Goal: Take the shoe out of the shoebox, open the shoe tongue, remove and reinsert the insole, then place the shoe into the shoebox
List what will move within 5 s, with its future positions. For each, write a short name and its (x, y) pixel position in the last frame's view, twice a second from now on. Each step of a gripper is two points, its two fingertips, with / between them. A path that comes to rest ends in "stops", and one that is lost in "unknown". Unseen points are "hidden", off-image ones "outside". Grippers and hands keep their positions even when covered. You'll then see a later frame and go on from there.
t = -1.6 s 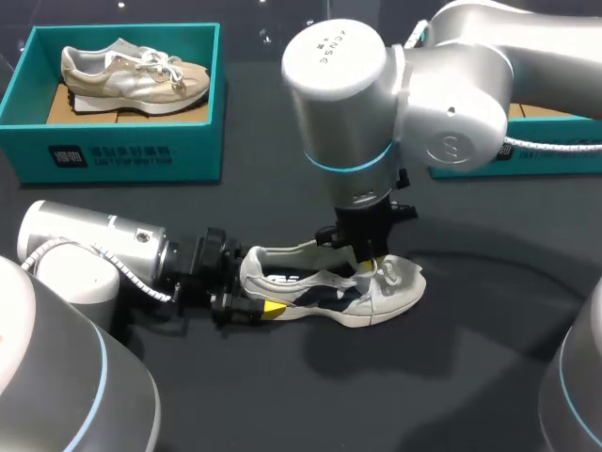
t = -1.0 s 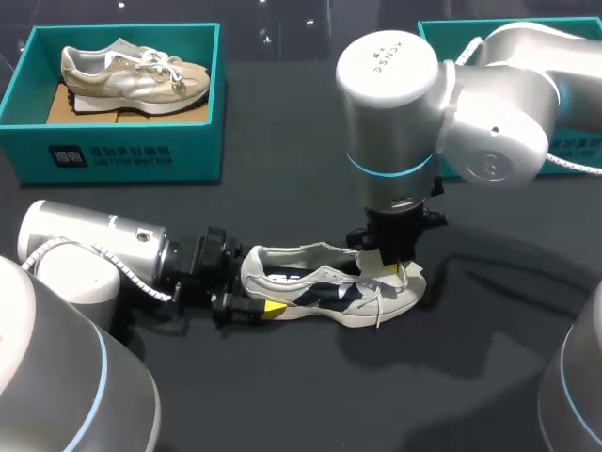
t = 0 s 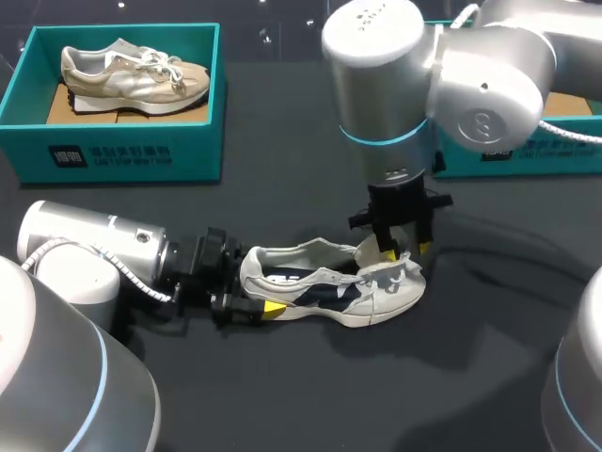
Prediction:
robot's right gripper: (394, 258)/(416, 254) (358, 232)/(377, 220) (313, 222)/(313, 221) (305, 228)/(305, 228) (294, 248)/(294, 248) (292, 252)/(292, 252) (289, 266)/(289, 266) (297, 272)/(297, 271) (314, 273)/(314, 273) (325, 278)/(326, 271) (327, 287)/(329, 273)

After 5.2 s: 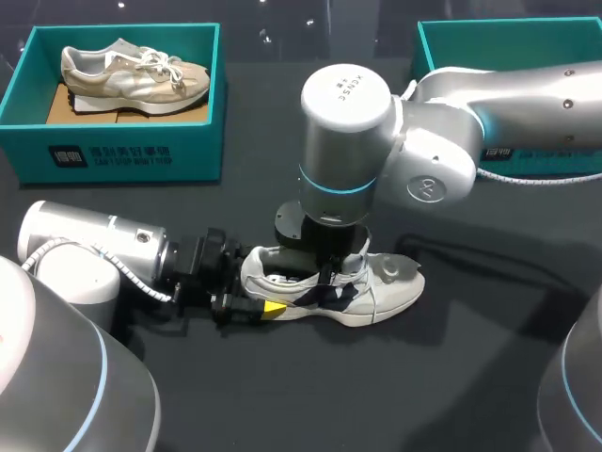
robot's right gripper: (326, 290)/(329, 274) (329, 291)/(330, 288) (327, 292)/(327, 290) (329, 287)/(329, 285) (336, 283)/(336, 281) (334, 278)/(334, 276) (330, 286)/(330, 266) (321, 279)/(321, 264) (311, 281)/(311, 271) (308, 281)/(307, 279) (321, 280)/(320, 278)

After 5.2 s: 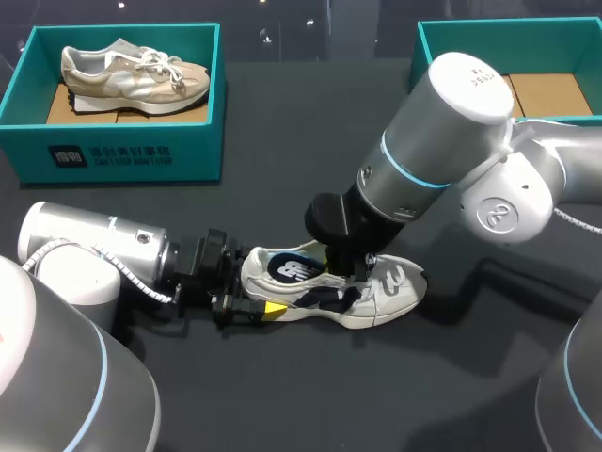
black insole with white logo: (334, 281) (335, 281) (334, 280) (320, 276) (306, 271) (301, 267) (300, 266) (300, 265) (300, 265) (300, 264) (288, 258)
robot's right gripper: (326, 280)/(325, 278) (326, 278)/(326, 276) (323, 272)/(322, 270) (307, 267)/(306, 266) (288, 261)/(286, 259) (280, 264)/(277, 255) (283, 268)/(279, 256) (282, 267)/(279, 253) (280, 270)/(276, 259) (277, 272)/(275, 265) (265, 267)/(265, 265)

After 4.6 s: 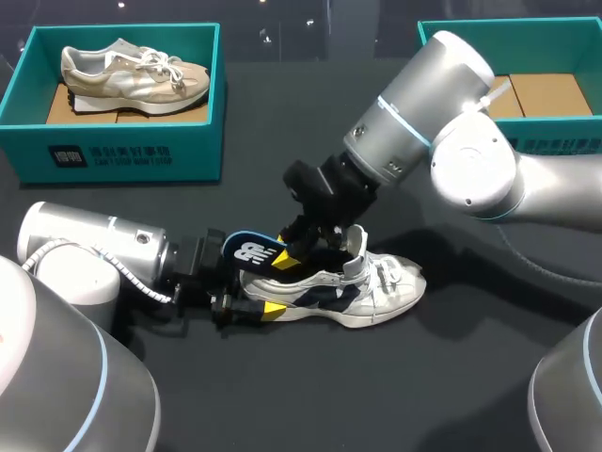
black insole with white logo: (300, 264) (284, 256) (269, 248) (264, 236) (273, 216) (283, 197) (307, 210) (330, 222) (351, 230) (363, 244) (367, 252)
robot's right gripper: (276, 270)/(274, 265) (260, 265)/(259, 263) (252, 262)/(251, 260) (221, 222)/(220, 220) (230, 212)/(230, 210) (261, 186)/(260, 184) (281, 195)/(281, 193) (312, 205)/(312, 203) (335, 207)/(335, 206) (346, 220)/(346, 218) (351, 227)/(351, 225)

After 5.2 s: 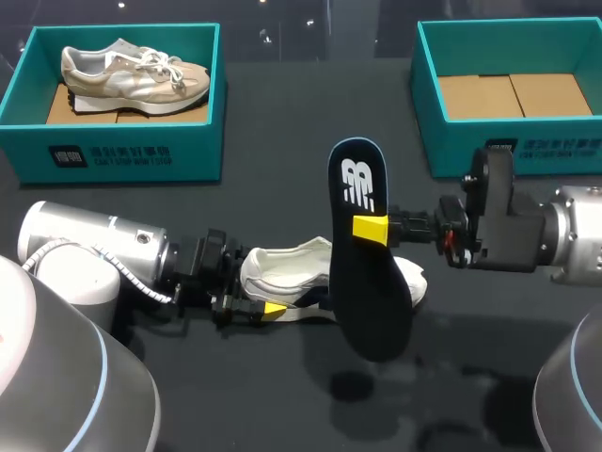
robot's left gripper: (289, 271)/(285, 309) (285, 266)/(282, 310) (271, 264)/(268, 307) (269, 261)/(265, 303) (265, 256)/(260, 299) (260, 249)/(255, 293) (257, 242)/(250, 288) (258, 243)/(252, 290) (265, 236)/(259, 282) (282, 223)/(276, 270) (306, 226)/(303, 268)

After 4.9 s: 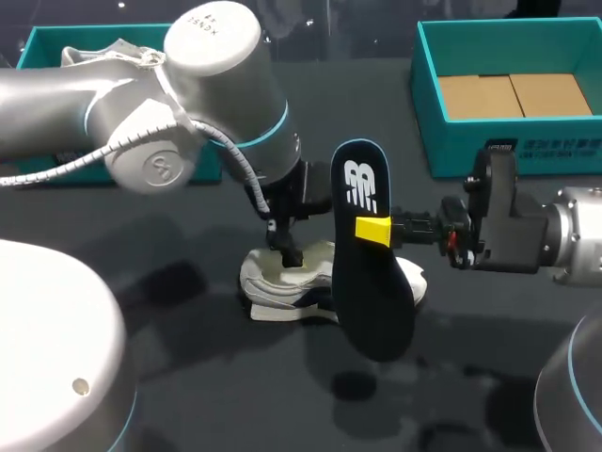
white and navy sneaker: (332, 284) (332, 284) (332, 284) (332, 278) (321, 273) (302, 269) (296, 265) (293, 267) (294, 278) (302, 284) (310, 287)
robot's left gripper: (302, 223)/(299, 266) (317, 238)/(315, 272) (321, 250)/(320, 271) (320, 264)/(320, 265) (316, 253)/(315, 254) (309, 247)/(308, 248) (307, 244)/(305, 245) (308, 247)/(306, 248) (305, 261)/(304, 261) (314, 269)/(313, 269) (327, 275)/(325, 275)

